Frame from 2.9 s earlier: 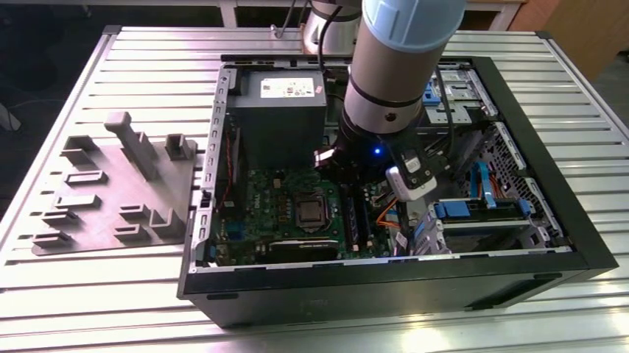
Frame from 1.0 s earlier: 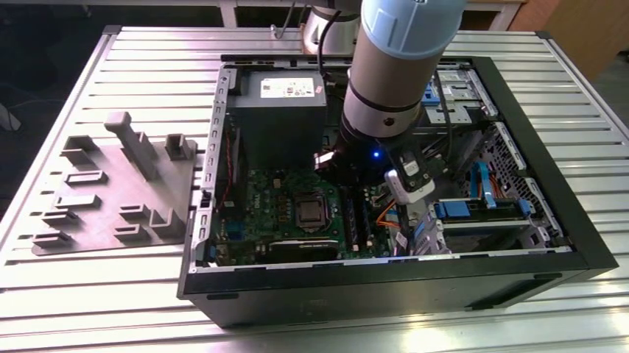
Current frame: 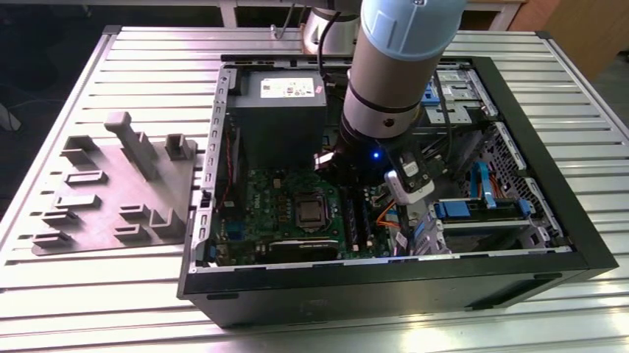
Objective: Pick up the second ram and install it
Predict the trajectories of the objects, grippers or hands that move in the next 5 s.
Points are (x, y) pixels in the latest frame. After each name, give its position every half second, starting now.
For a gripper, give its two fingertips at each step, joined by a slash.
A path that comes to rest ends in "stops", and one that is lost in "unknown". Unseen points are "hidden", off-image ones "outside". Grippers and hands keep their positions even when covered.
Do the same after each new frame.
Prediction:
black robot gripper: (352, 199)/(359, 199) (351, 199)/(360, 199) (349, 199)/(362, 199) (347, 200)/(364, 199) (348, 198)/(364, 197) (348, 193)/(365, 192) (349, 188)/(365, 187) (351, 187)/(363, 187) stops

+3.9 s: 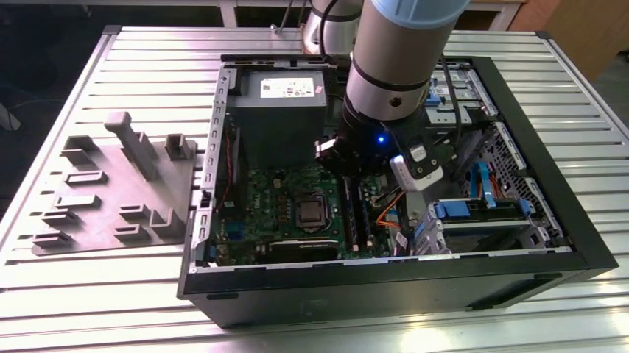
black robot gripper: (353, 187)/(361, 187) (353, 187)/(360, 187) (353, 187)/(360, 187) (354, 187)/(359, 187) (354, 187)/(359, 187) (354, 187)/(359, 187) (353, 184)/(358, 184) (352, 181)/(357, 181) (351, 179)/(356, 179) (349, 176)/(354, 176) (347, 174)/(352, 174)

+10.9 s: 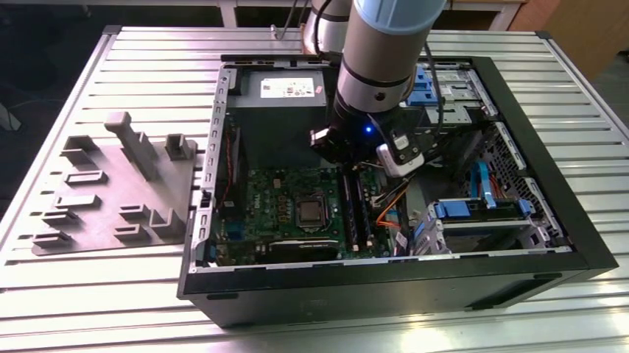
black robot gripper: (346, 176)/(351, 176) (346, 176)/(351, 176) (346, 175)/(351, 175) (346, 172)/(351, 172) (347, 169)/(352, 169) (347, 169)/(352, 169) (348, 173)/(353, 173) (349, 180)/(354, 180) (351, 191)/(356, 191) (352, 201)/(357, 201) (354, 209)/(359, 209)

